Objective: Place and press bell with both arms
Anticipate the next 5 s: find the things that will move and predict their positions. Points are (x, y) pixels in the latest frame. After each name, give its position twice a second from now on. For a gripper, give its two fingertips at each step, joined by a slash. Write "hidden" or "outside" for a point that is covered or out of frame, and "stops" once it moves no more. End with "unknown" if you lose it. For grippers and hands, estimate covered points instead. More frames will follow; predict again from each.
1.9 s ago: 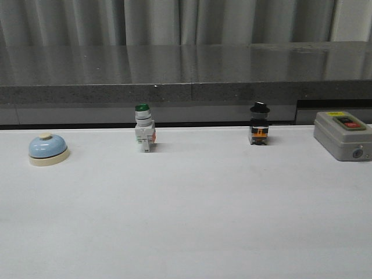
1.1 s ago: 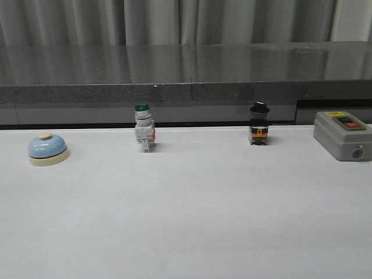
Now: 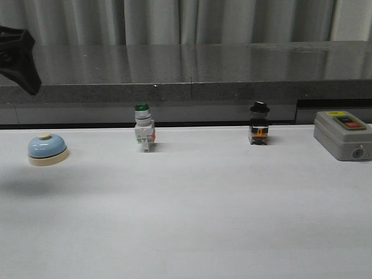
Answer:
blue bell with cream base: (48, 150) (48, 150) (48, 150) (47, 146) (62, 121) (105, 106) (161, 139) (196, 167) (198, 184) stops
robot's left gripper: outside/(32, 102) (28, 129)/(64, 129) (36, 153)/(70, 154) (38, 159)/(65, 159) (46, 120)/(73, 119) (109, 112)/(136, 114) (184, 136)/(215, 143) (190, 177)/(222, 188) (192, 175)/(225, 186) (196, 113)/(197, 114) (91, 94)/(91, 94)

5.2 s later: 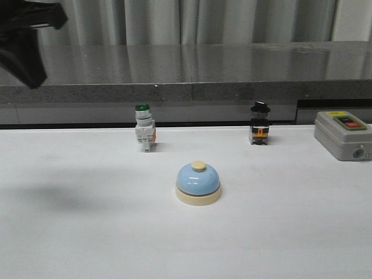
robot's left gripper: (38, 95)/(38, 95) outside outside outside outside outside outside stops
robot's right gripper: outside outside outside outside outside outside outside outside outside outside (279, 76)/(279, 76)

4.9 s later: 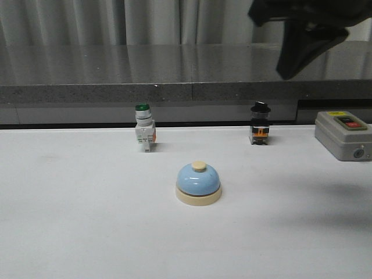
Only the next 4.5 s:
robot's right gripper: (303, 62)/(303, 62) (222, 126)/(222, 126) (213, 154)/(213, 154) (256, 102)/(256, 102) outside outside outside outside stops

